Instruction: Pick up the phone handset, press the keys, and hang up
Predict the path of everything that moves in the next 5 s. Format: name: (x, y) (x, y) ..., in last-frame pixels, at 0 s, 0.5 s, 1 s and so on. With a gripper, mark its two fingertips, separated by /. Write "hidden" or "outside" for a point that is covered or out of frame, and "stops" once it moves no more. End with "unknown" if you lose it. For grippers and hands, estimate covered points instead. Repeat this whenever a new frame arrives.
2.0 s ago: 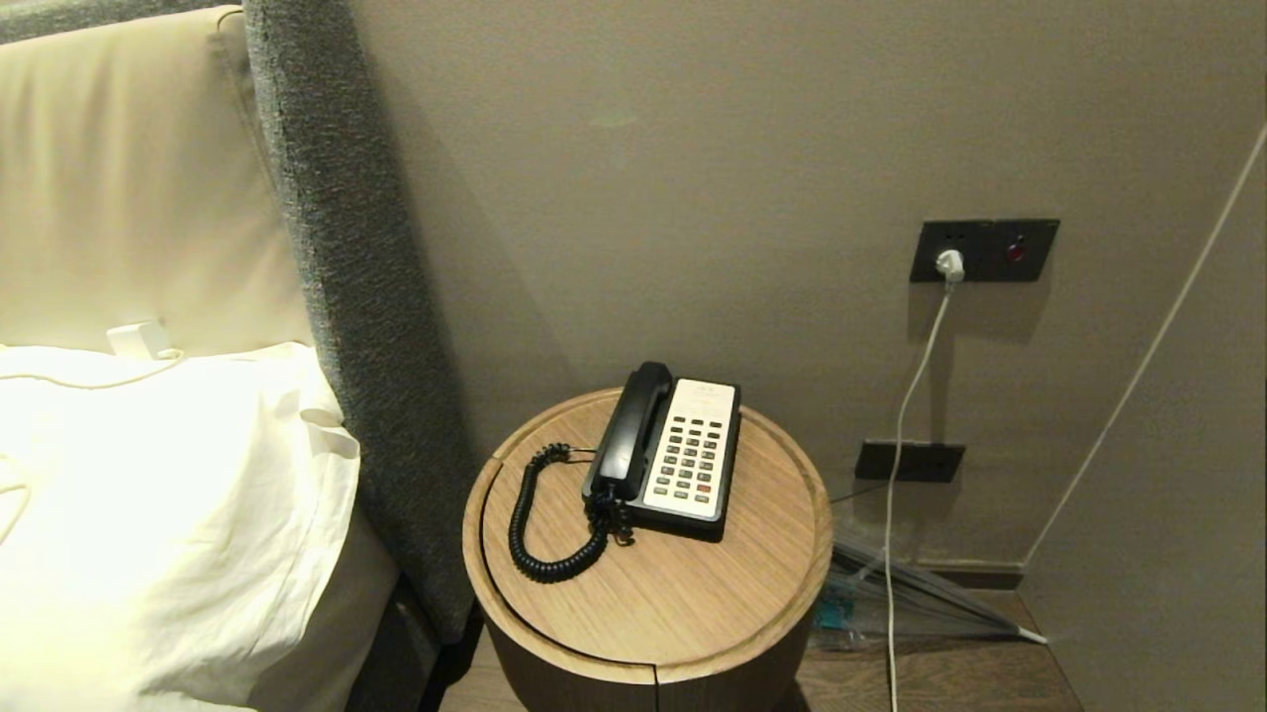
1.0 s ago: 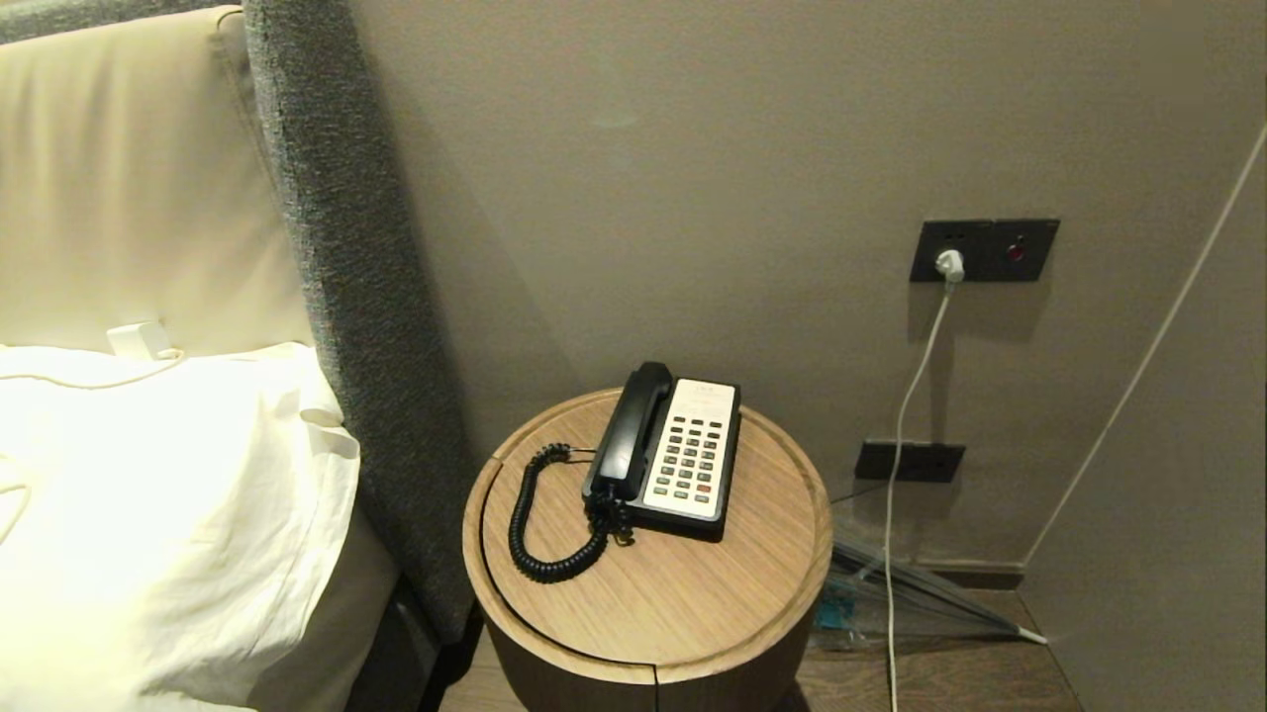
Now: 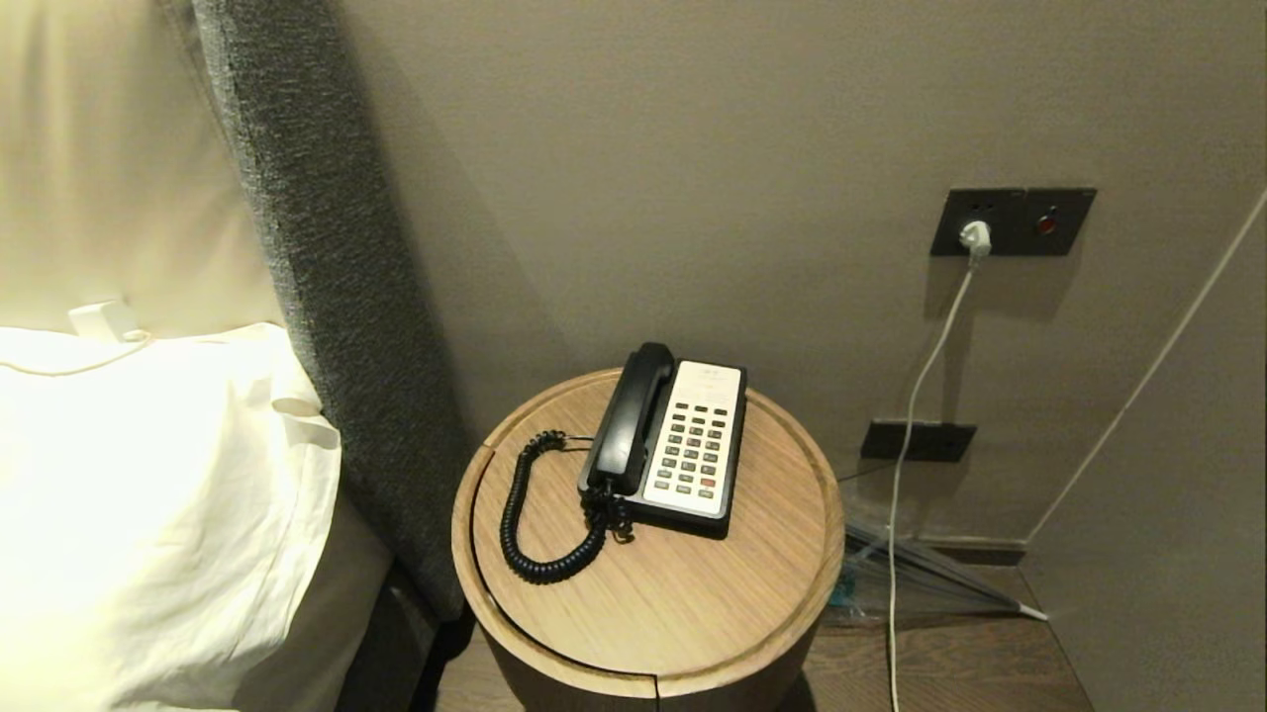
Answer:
black phone handset: (631, 417) (629, 403) (628, 392) (628, 382) stops
phone base with white keypad: (669, 443) (671, 431) (673, 423) stops
robot's left gripper: outside outside outside outside outside outside (222, 182)/(226, 181) (575, 282)/(592, 281) (603, 352)/(689, 378) (573, 353)/(684, 392) (562, 359)/(679, 401)

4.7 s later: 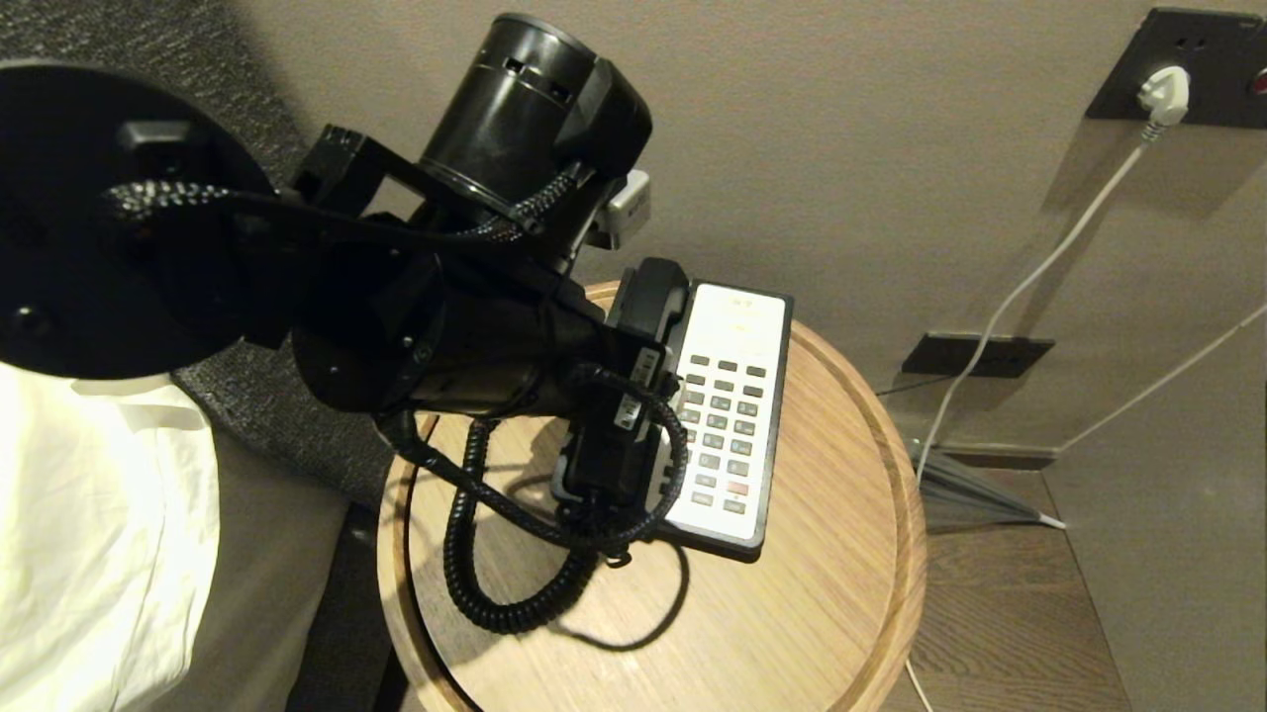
black phone handset: (628, 380) (624, 377) (621, 375) (610, 367) (581, 352) (550, 331) (537, 305) (514, 277) (453, 262) (340, 269) (216, 268)
robot's left gripper: (571, 355)/(685, 396) (573, 362)/(664, 394) (596, 370)/(640, 385) (592, 353)/(637, 367) (563, 319)/(612, 332) (538, 287)/(589, 296) (532, 255)/(585, 259) (516, 225)/(571, 222) (461, 217)/(515, 201) (333, 237)/(380, 205) (189, 246)/(220, 199)

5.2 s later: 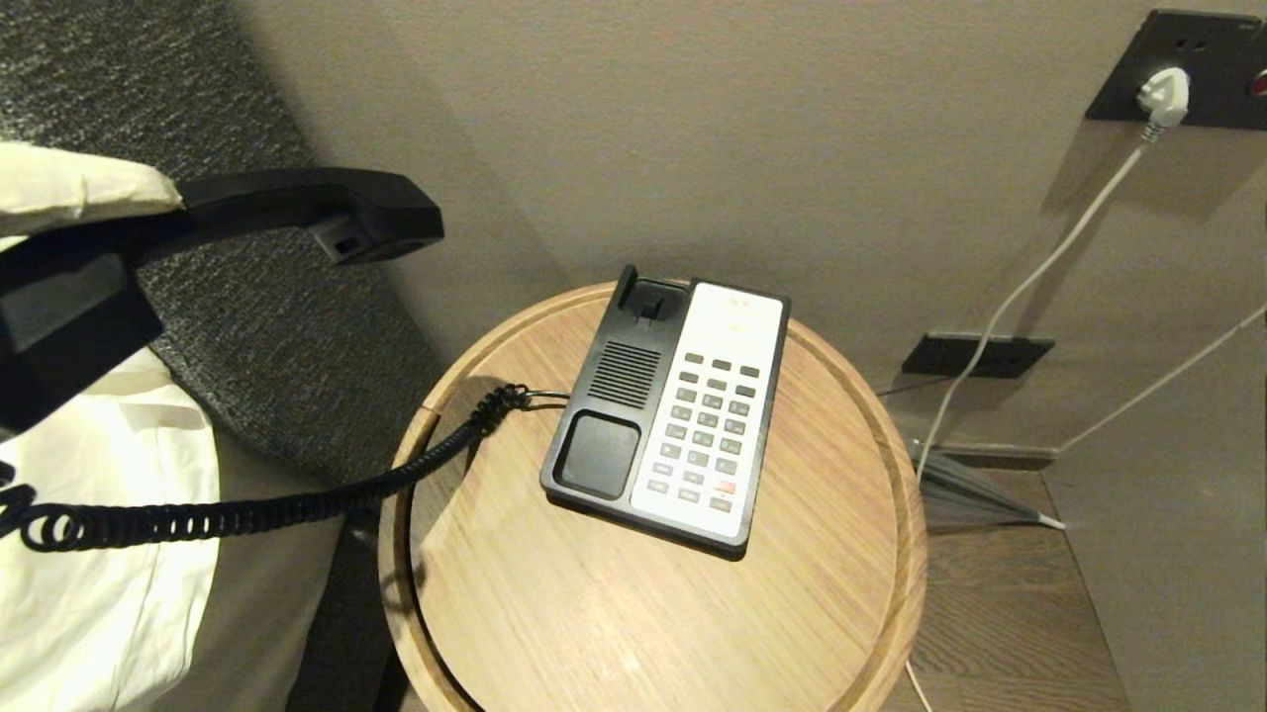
black phone handset: (182, 269) (152, 211) (135, 218) (115, 213) (125, 233) (129, 253) (133, 274) (130, 282) stops
robot's left gripper: (151, 242)/(177, 192) (102, 195)/(118, 133) (83, 209)/(98, 150) (39, 214)/(49, 153) (61, 232)/(76, 176) (78, 264)/(96, 214) (75, 268)/(93, 219) (64, 278)/(81, 229) (59, 277)/(75, 228) stops
robot's right gripper: outside outside outside outside outside (932, 335)/(935, 335) (801, 397)/(804, 397) (741, 435)/(744, 434) (733, 447)/(736, 446) (728, 456)/(731, 455) (724, 458)/(727, 457)

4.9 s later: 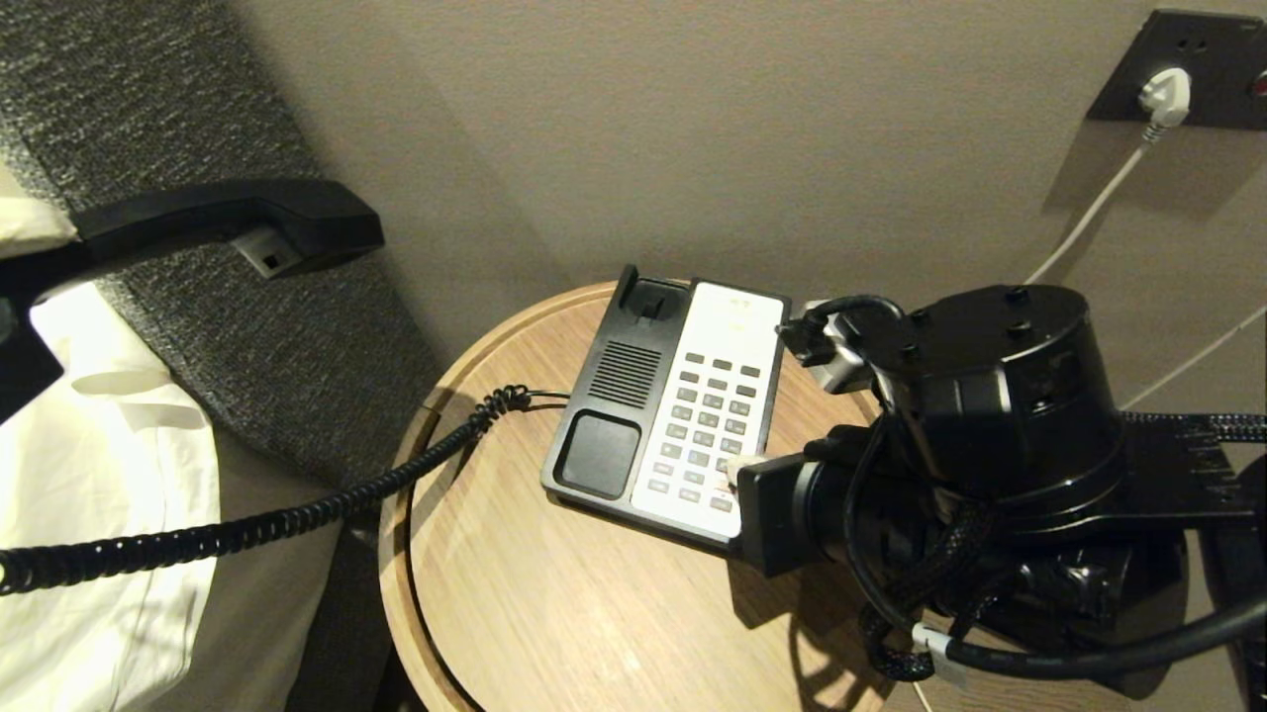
black phone handset: (123, 275) (117, 285) (115, 289) (113, 293) (108, 293) stops
robot's left gripper: (53, 274)/(68, 224) (47, 287)/(60, 238) (45, 292)/(59, 245) (43, 298)/(56, 251) (34, 304)/(46, 257) (31, 301)/(42, 254) (33, 305)/(45, 258) (33, 307)/(45, 260) (26, 311)/(37, 265) stops
robot's right gripper: (725, 456)/(727, 455) (725, 466)/(728, 465) (733, 458)/(736, 458) (729, 446)/(732, 446) (721, 447)/(724, 447) (717, 453)/(720, 453) (718, 453)/(720, 453) (721, 430)/(723, 430) stops

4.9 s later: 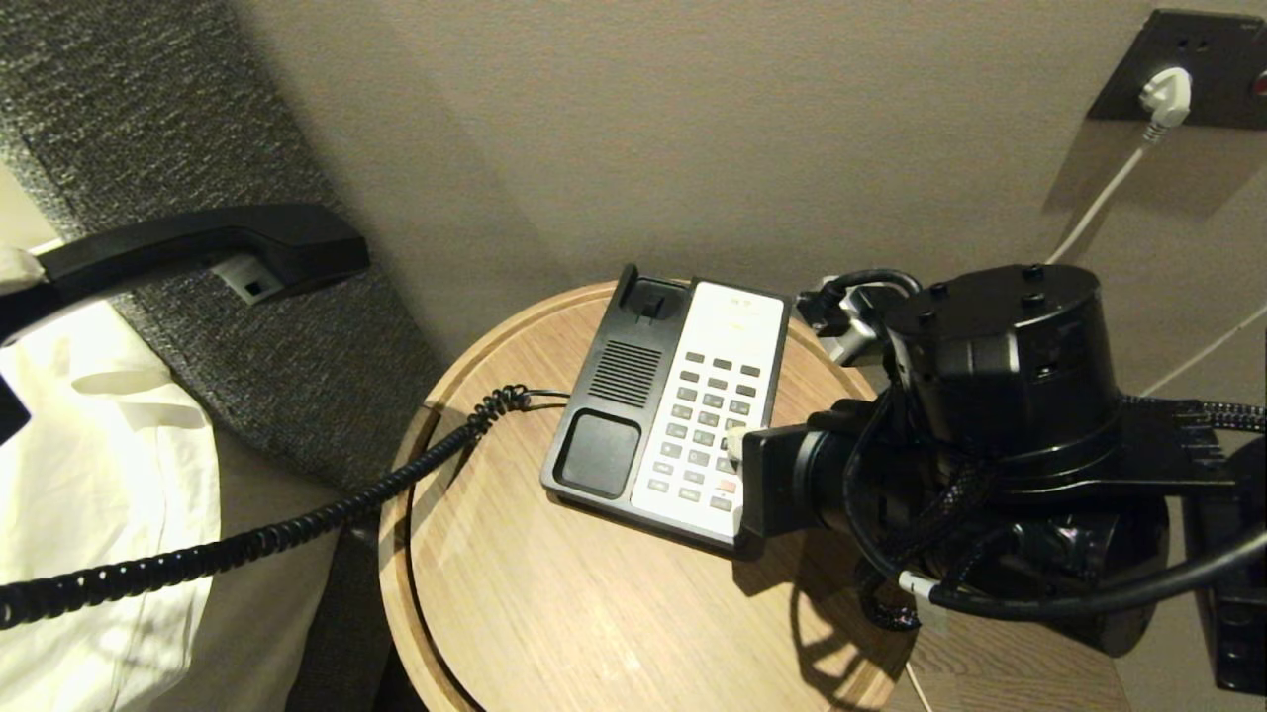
black phone handset: (105, 301) (104, 306) (104, 312) (103, 316) (104, 318) (107, 330) (110, 345) (112, 357) stops
robot's left gripper: (25, 310)/(33, 264) (30, 324)/(40, 280) (26, 327)/(34, 282) (25, 327)/(33, 282) (24, 326)/(33, 282) (29, 342)/(39, 301) (32, 351)/(43, 311) (38, 365)/(51, 327) (36, 366)/(48, 328) stops
robot's right gripper: (730, 426)/(732, 426) (711, 430)/(714, 429) (698, 448)/(700, 447) (686, 459)/(689, 458) (686, 464)/(689, 463) (687, 462)/(690, 461) (699, 453)/(702, 452) (719, 473)/(722, 472) (715, 481)/(718, 480) (711, 489)/(714, 488) (712, 498)/(715, 496)

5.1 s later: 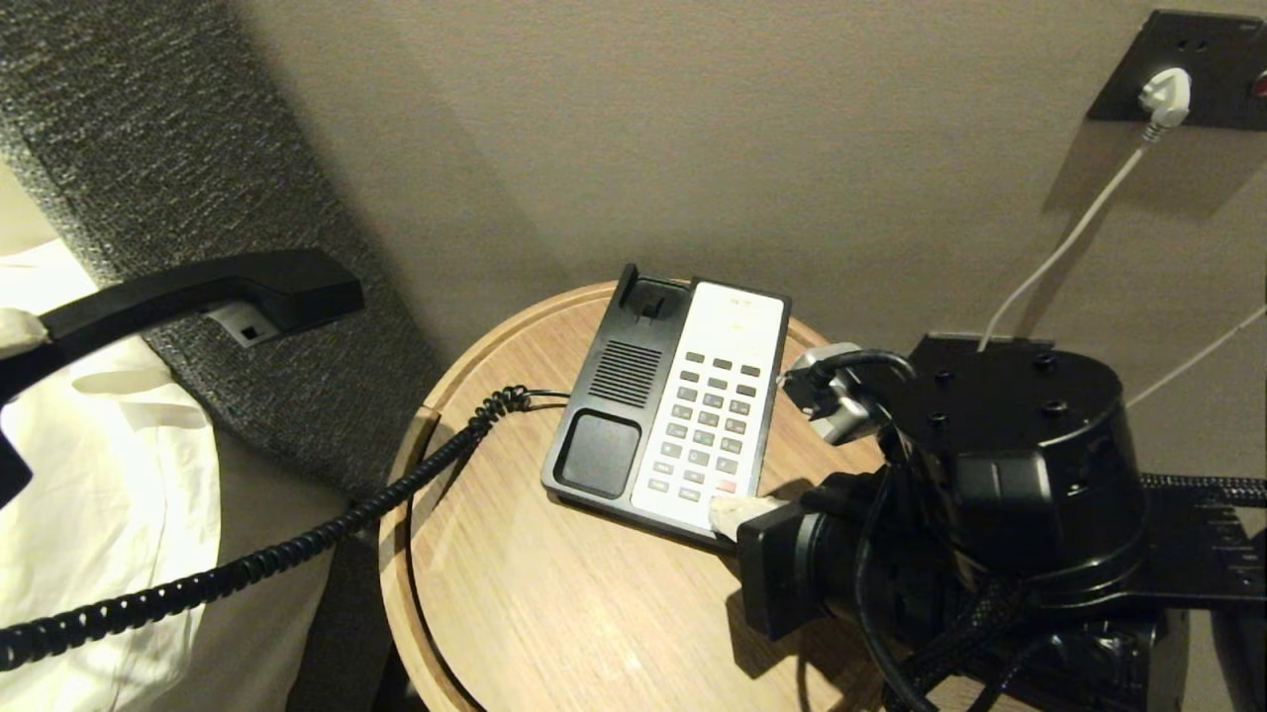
black phone handset: (107, 358) (120, 360) (166, 362) (341, 327) (467, 283) (551, 283) (585, 283) (577, 286) (575, 299) (576, 315) (586, 325)
robot's left gripper: (28, 365)/(39, 326) (41, 365)/(54, 327) (111, 336)/(141, 310) (316, 288)/(364, 281) (453, 249)/(505, 244) (544, 246)/(596, 244) (567, 246)/(618, 244) (537, 247)/(590, 242) (547, 250)/(600, 253) (554, 265)/(608, 270) (565, 271)/(618, 276)
robot's right gripper: (713, 497)/(715, 496) (725, 477)/(728, 476) (770, 458)/(773, 457) (857, 417)/(860, 416) (920, 419)/(923, 418) (980, 398)/(983, 398) (988, 413)/(990, 413) (992, 436)/(995, 436) (987, 446)/(989, 446) (986, 447)/(989, 447) (995, 466)/(998, 465)

